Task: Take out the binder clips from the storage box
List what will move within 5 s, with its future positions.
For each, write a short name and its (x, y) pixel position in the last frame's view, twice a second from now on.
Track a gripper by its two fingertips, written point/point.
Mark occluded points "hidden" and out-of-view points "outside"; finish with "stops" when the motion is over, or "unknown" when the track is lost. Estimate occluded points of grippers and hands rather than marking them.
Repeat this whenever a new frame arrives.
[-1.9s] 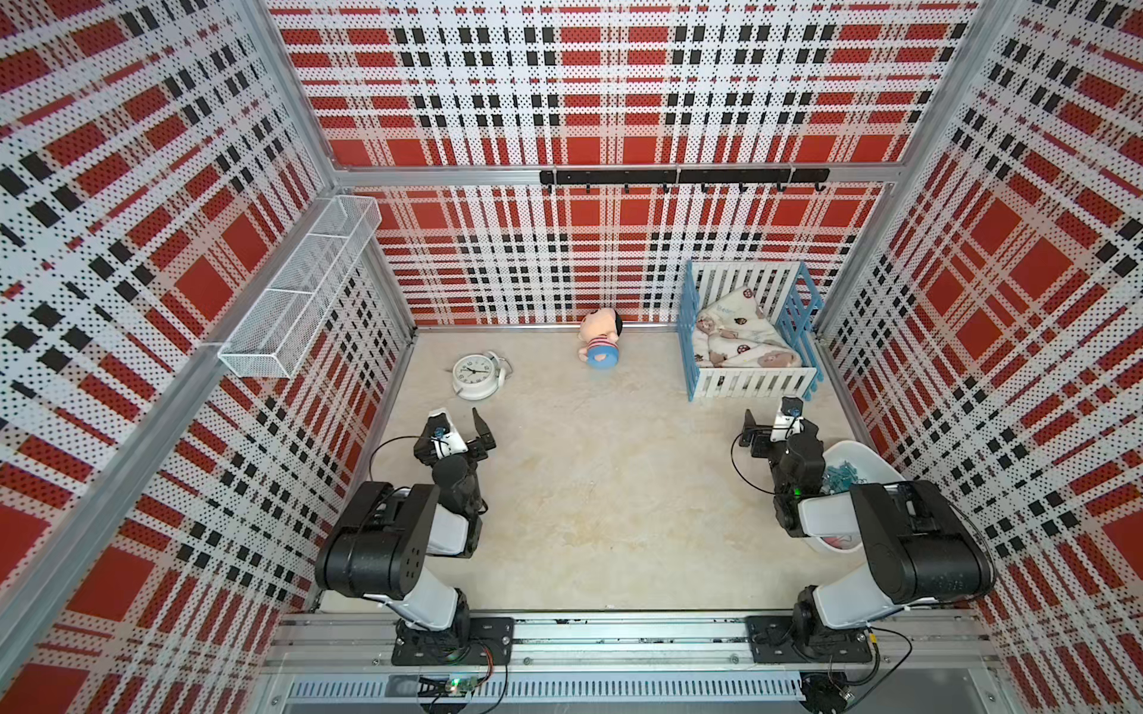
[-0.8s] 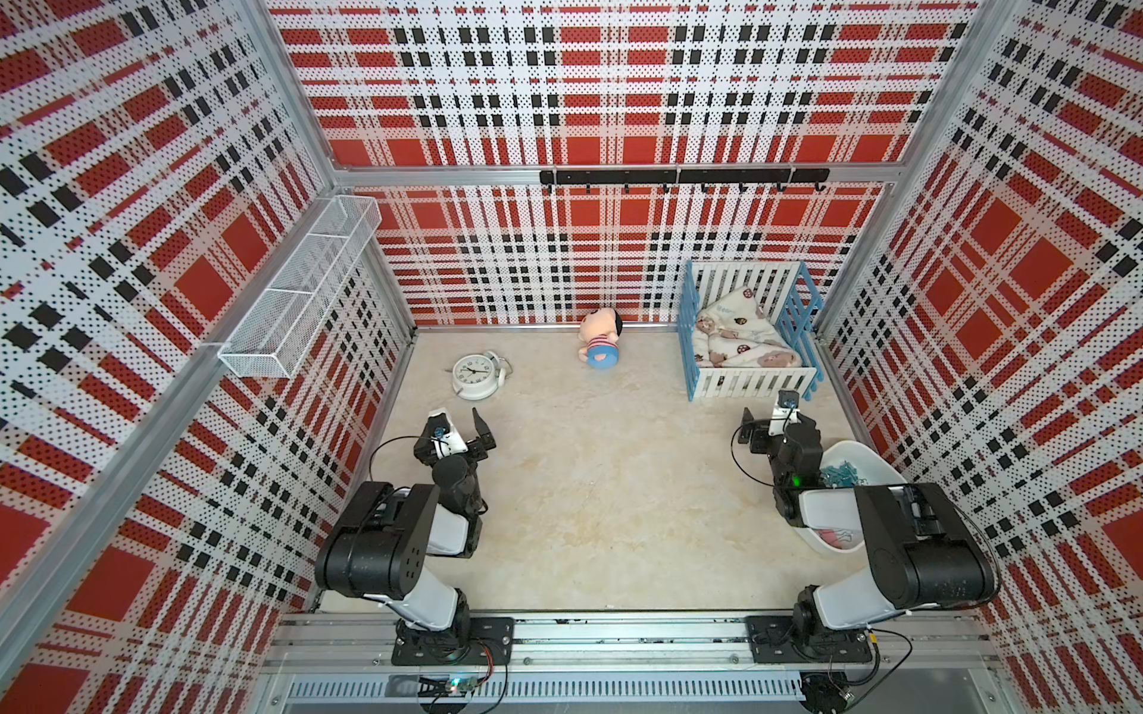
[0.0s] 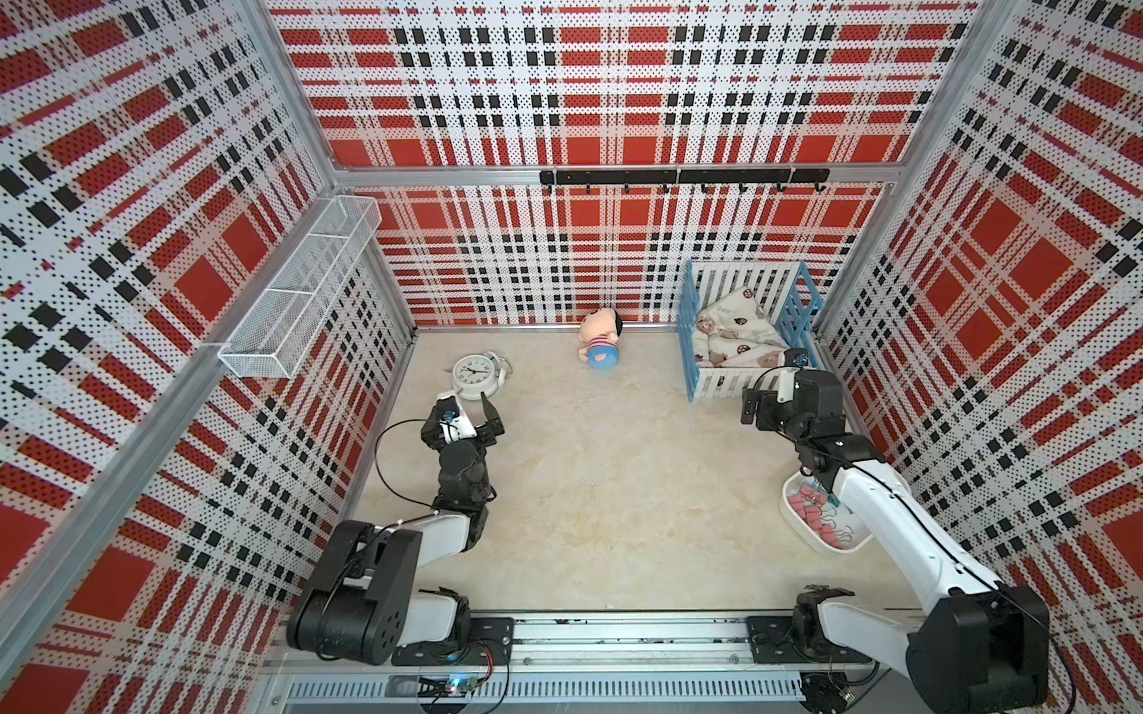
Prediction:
white storage box: (847, 496) (847, 496) (847, 496) (826, 499) (762, 479) (675, 448) (651, 435) stops
pink binder clip: (807, 498) (807, 498) (807, 498) hidden hidden (646, 443) (623, 432) (623, 430) (623, 428) (623, 428) hidden
pink binder clip: (800, 503) (800, 503) (800, 503) hidden hidden (639, 446) (616, 436) (616, 436) (616, 436) (616, 436) hidden
pink binder clip: (813, 518) (813, 518) (813, 518) (793, 519) (729, 494) (645, 457) (623, 446) stops
pink binder clip: (832, 537) (832, 537) (832, 537) (807, 536) (754, 508) (688, 468) (665, 455) stops
robot's left gripper: (438, 408)/(483, 396) (482, 401)/(527, 395) (493, 407)/(538, 404) (498, 407)/(542, 405) (494, 406)/(539, 402) (478, 411)/(523, 403) (482, 419)/(525, 411) (547, 399)/(581, 400) (604, 389)/(629, 394) (623, 394)/(648, 401) (626, 408)/(647, 414)
robot's right gripper: (744, 394)/(792, 396) (740, 436)/(786, 447) (748, 457)/(792, 478) (736, 476)/(779, 498) (661, 458)/(702, 467) (589, 426)/(626, 428) (567, 423)/(602, 419) (654, 401)/(681, 401) (693, 421)/(709, 420) (694, 424)/(710, 423) (691, 431)/(707, 431)

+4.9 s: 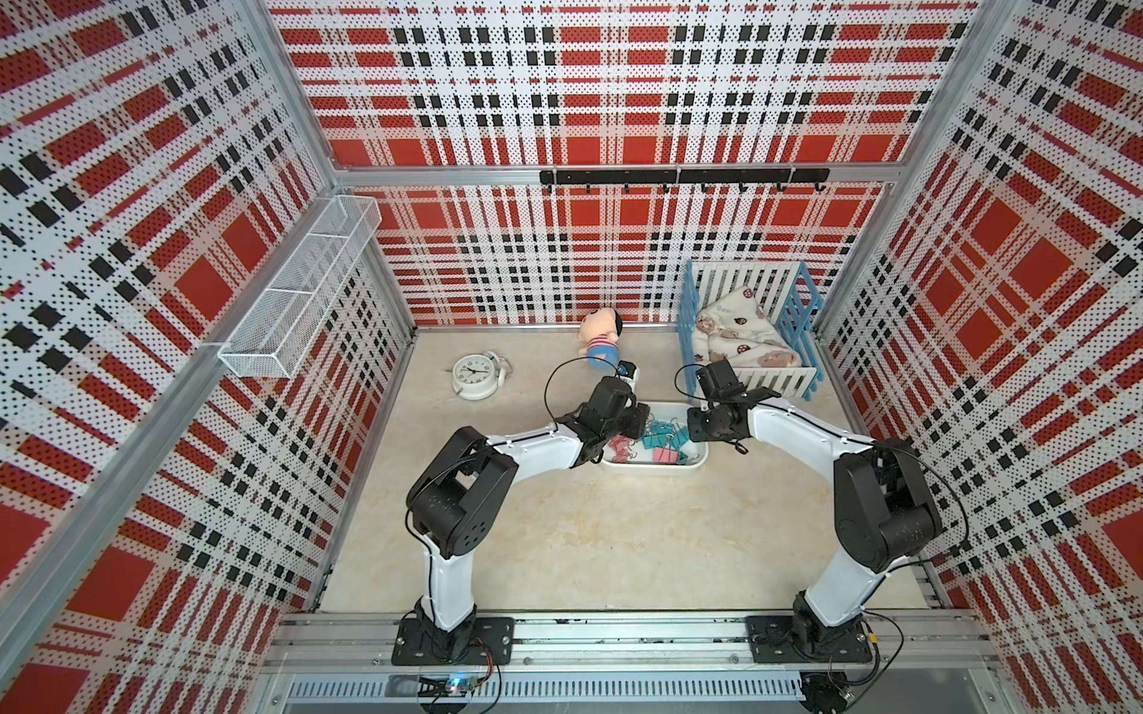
robot's left gripper: (627, 404)/(649, 411) (624, 413)/(642, 418) (622, 419)/(634, 422) (628, 420)/(629, 421) (617, 403)/(619, 404) (582, 414)/(584, 414) (594, 452)/(596, 453) (609, 470)/(610, 471) (609, 473)/(611, 473) (585, 493)/(587, 493) (581, 490)/(582, 491)
robot's right gripper: (693, 429)/(708, 429) (689, 433)/(704, 433) (684, 435)/(699, 435) (680, 438)/(695, 437) (677, 440)/(693, 439) (673, 438)/(688, 437) stops

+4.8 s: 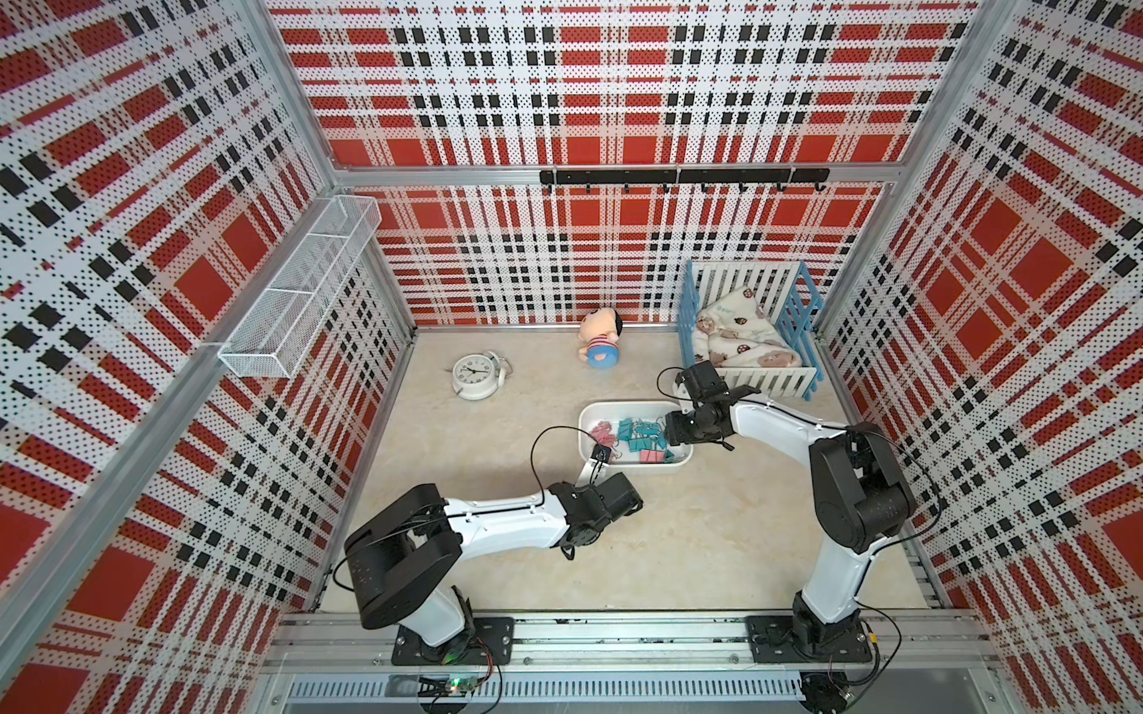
pink binder clip: (602, 432) (602, 432) (602, 432) (602, 432) hidden hidden hidden hidden hidden hidden (582, 418)
robot's left gripper: (580, 492)/(581, 493) (585, 488)/(588, 489) (584, 486)/(595, 491) (600, 476)/(613, 483) (591, 418)/(604, 422) (607, 423)/(611, 425) (606, 425)/(611, 428) (605, 427)/(612, 431) (612, 420)/(614, 421) (603, 417)/(605, 418) (576, 407)/(579, 408)

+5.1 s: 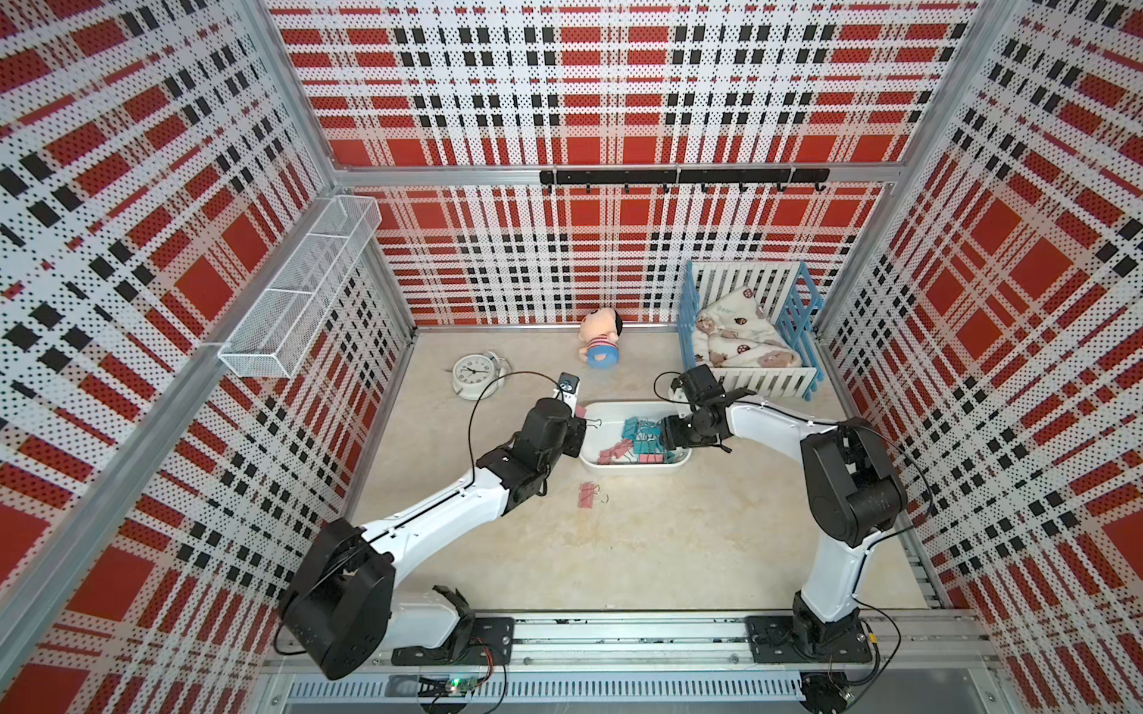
pink binder clip: (582, 418) hidden hidden hidden hidden hidden hidden hidden hidden (554, 486) (554, 486)
robot's left gripper: (570, 411)/(572, 412) (553, 454)/(555, 454) (548, 473)/(550, 473) (554, 478)/(556, 478) (559, 476)/(561, 476) (559, 477)/(561, 477) (557, 480)/(567, 484) (562, 471)/(578, 476) (600, 427)/(612, 431) (635, 429)/(642, 433) (629, 441)/(637, 446)

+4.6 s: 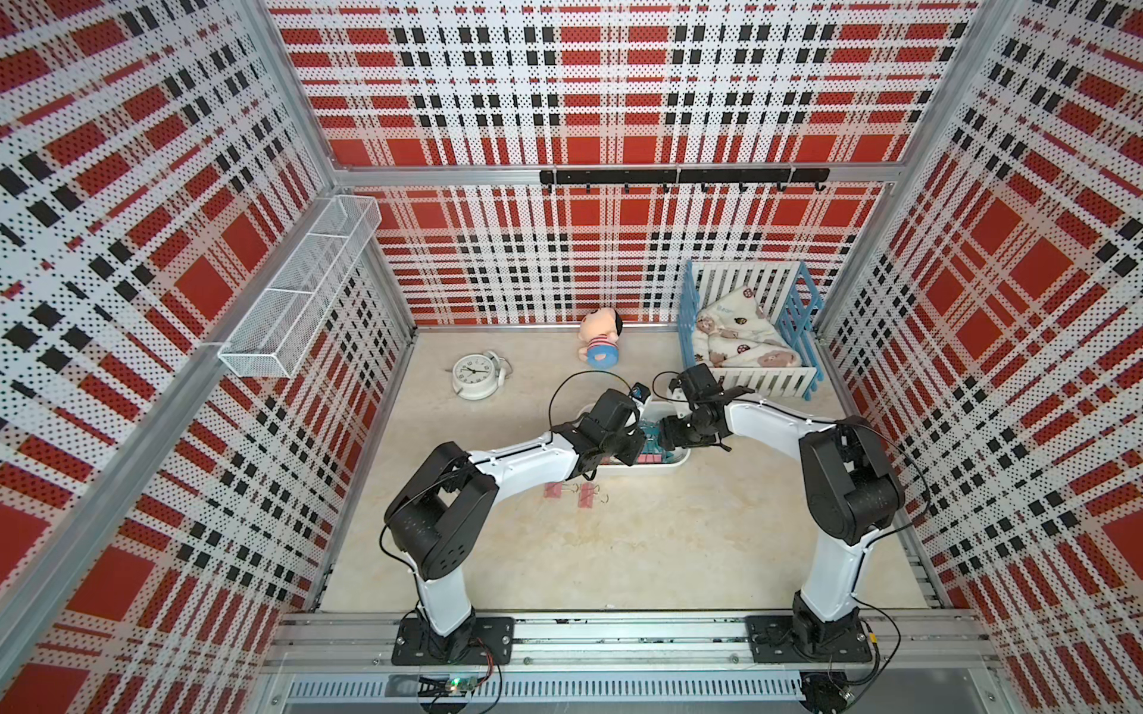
robot's left gripper: (635, 432)/(642, 437) (629, 443)/(636, 447) (629, 441)/(631, 442) (612, 422)/(614, 423) (617, 449)/(619, 450) (626, 475)/(628, 476) (619, 482)/(621, 483) (623, 480)/(624, 481) (621, 481)/(628, 487) (629, 482)/(639, 492) (620, 442)/(634, 450)

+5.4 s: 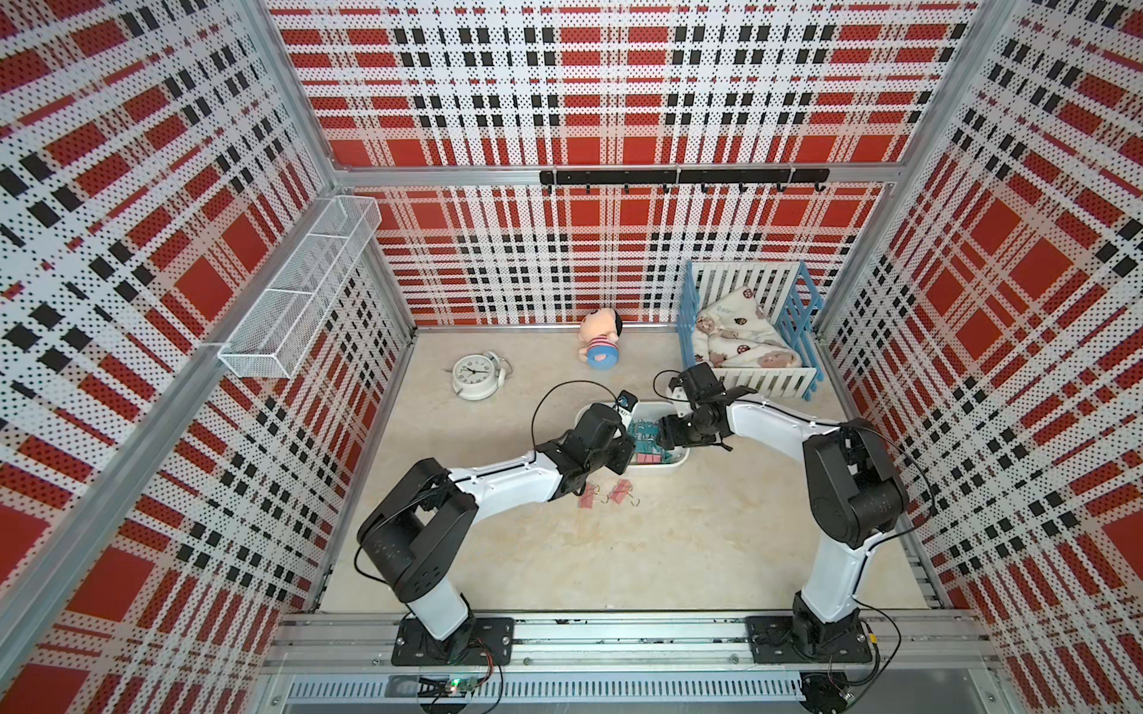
pink binder clip: (648, 459) (648, 459) (648, 459) (647, 458) (646, 457) (646, 455) (641, 453) (627, 446) (607, 475) (614, 521) (614, 534)
robot's left gripper: (620, 432)/(633, 440) (627, 424)/(639, 432) (638, 427)/(648, 434) (641, 438)/(650, 446) (645, 438)/(653, 445) (653, 438)/(655, 440) (647, 438)/(649, 440) (633, 424)/(635, 425) (603, 453)/(605, 455) (622, 506)/(624, 508) (619, 516)/(621, 517)

